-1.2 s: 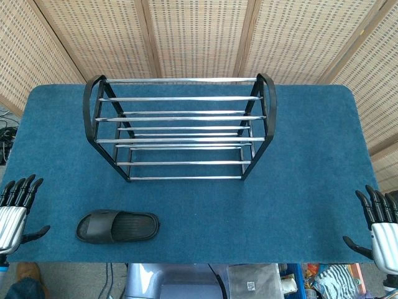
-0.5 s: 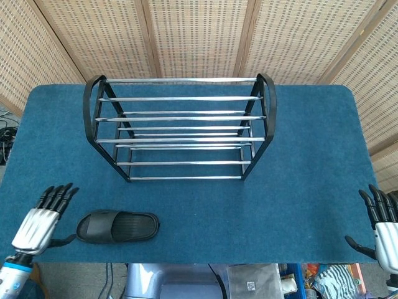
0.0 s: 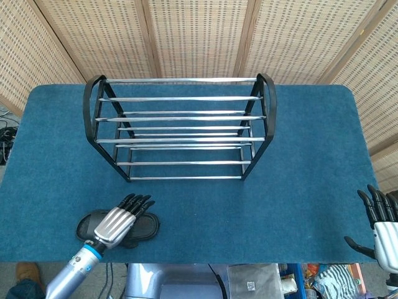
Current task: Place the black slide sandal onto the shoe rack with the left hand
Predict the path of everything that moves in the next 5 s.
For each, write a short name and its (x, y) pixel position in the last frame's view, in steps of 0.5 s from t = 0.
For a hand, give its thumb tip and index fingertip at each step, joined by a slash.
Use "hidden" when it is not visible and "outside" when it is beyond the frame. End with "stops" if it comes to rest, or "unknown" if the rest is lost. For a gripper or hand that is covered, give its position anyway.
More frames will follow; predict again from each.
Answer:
black slide sandal: (118, 227) (117, 227) (116, 227) (111, 228) (98, 225) (90, 228) (106, 229) (127, 222) (143, 208) (151, 198) (151, 179)
left robot hand: (137, 244)/(154, 202) (144, 243)/(161, 202) (141, 242)/(153, 204) (135, 242)/(148, 211) (121, 243)/(137, 214) (106, 253)/(131, 234) (109, 260)/(137, 251) (123, 257)/(150, 256) (138, 243)/(161, 245) (147, 233)/(168, 235) (149, 213)/(171, 213)
right robot hand: (345, 237)/(358, 191) (346, 237)/(360, 190) (346, 236)/(360, 190) (345, 237)/(359, 190) (343, 237)/(354, 191) (341, 236)/(352, 190) (341, 234)/(352, 189) (344, 232)/(355, 187) (348, 230)/(361, 185) (351, 228)/(366, 183) (356, 226)/(373, 182)

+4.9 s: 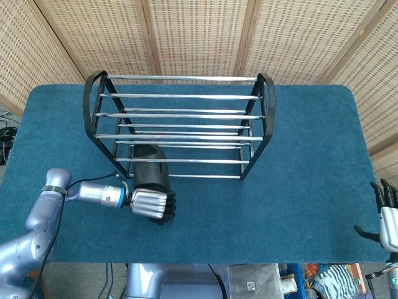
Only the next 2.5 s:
black slide sandal: (152, 183) (148, 164) (148, 158) (150, 154) stops
left robot hand: (149, 217)/(172, 217) (149, 198)/(170, 197) (151, 192)/(170, 189) (153, 189)/(169, 186) (150, 198)/(168, 200) (123, 212)/(144, 205)
right robot hand: (355, 226)/(371, 183) (361, 224)/(381, 181) (361, 224)/(381, 181) (361, 224)/(381, 181) (358, 226)/(377, 182) (351, 230)/(367, 185)

